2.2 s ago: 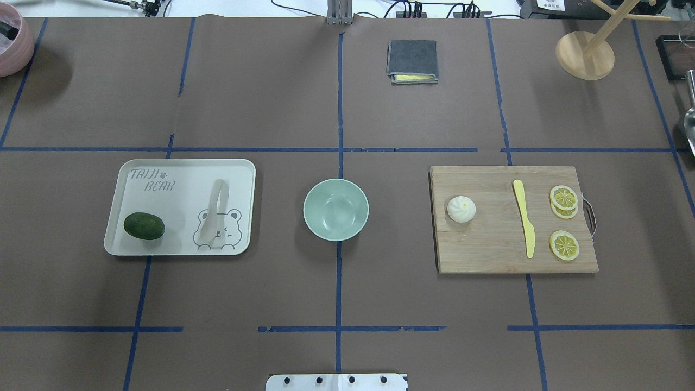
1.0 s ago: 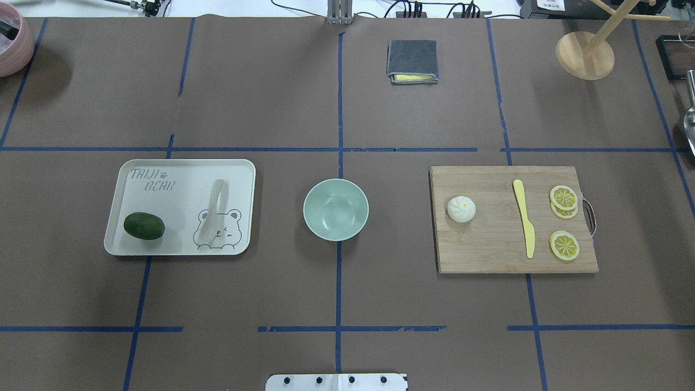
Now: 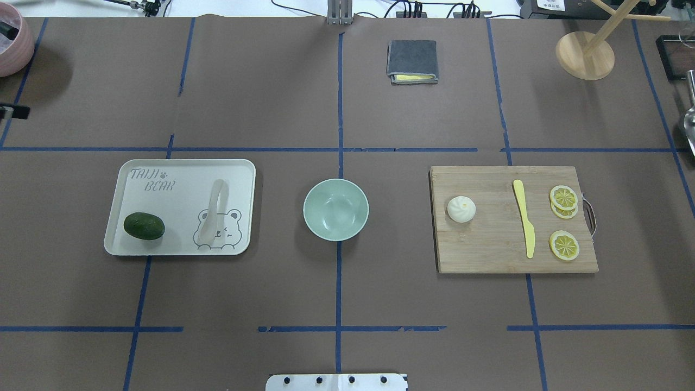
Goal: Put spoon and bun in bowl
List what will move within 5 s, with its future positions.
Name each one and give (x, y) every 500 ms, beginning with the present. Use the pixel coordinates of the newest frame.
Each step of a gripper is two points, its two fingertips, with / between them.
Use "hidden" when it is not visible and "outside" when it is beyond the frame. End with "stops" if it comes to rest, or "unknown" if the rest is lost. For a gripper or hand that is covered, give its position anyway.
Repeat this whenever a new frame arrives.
white ceramic spoon: (213, 214) (213, 214) (213, 214) (213, 214) (213, 214) (213, 214) (213, 209) (266, 193) (316, 192) (333, 197) (330, 200)
robot's left gripper: (16, 94)/(43, 119) (84, 140)/(121, 152) (159, 183)/(189, 183) (197, 193)/(224, 194) (203, 198)/(227, 198) (211, 198)/(222, 198) (212, 193)/(219, 193) (258, 179)/(266, 177) (313, 173)/(320, 169) (325, 189)/(332, 185) (317, 193)/(334, 185)

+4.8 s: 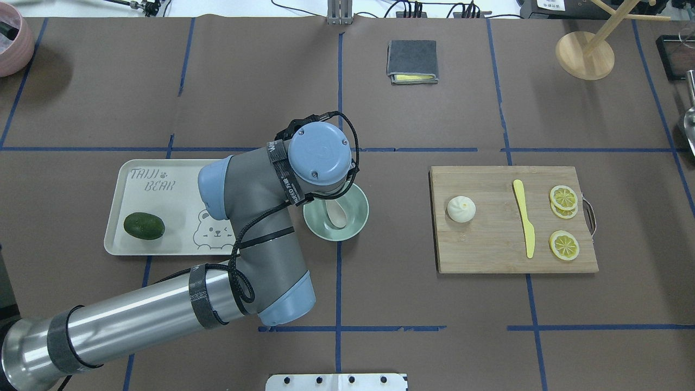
robot's left gripper: (322, 191)/(332, 186) (298, 192)/(330, 182) (209, 135)/(255, 145) (23, 74)/(65, 99) outside outside stops
robot's right gripper: outside outside outside outside (688, 150)/outside (599, 166)/(643, 154) (492, 194)/(534, 185) (455, 202)/(491, 194) (455, 210)/(482, 203) (456, 211)/(476, 206) (455, 205)/(459, 205)

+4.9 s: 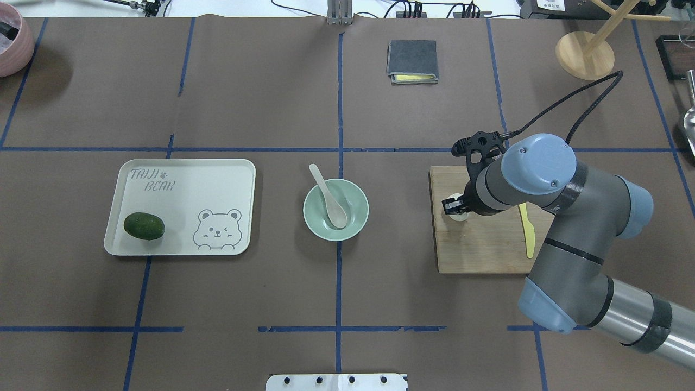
white steamed bun: (458, 207) (411, 200) (380, 201) hidden hidden (344, 214) stops
robot's right gripper: (458, 206)/(462, 206) (408, 199)/(412, 198) (354, 204)/(357, 204) (340, 211)/(345, 211) (322, 210)/(359, 208) (362, 169)/(405, 163) (494, 124)/(534, 108) (651, 123)/(694, 110) outside outside outside

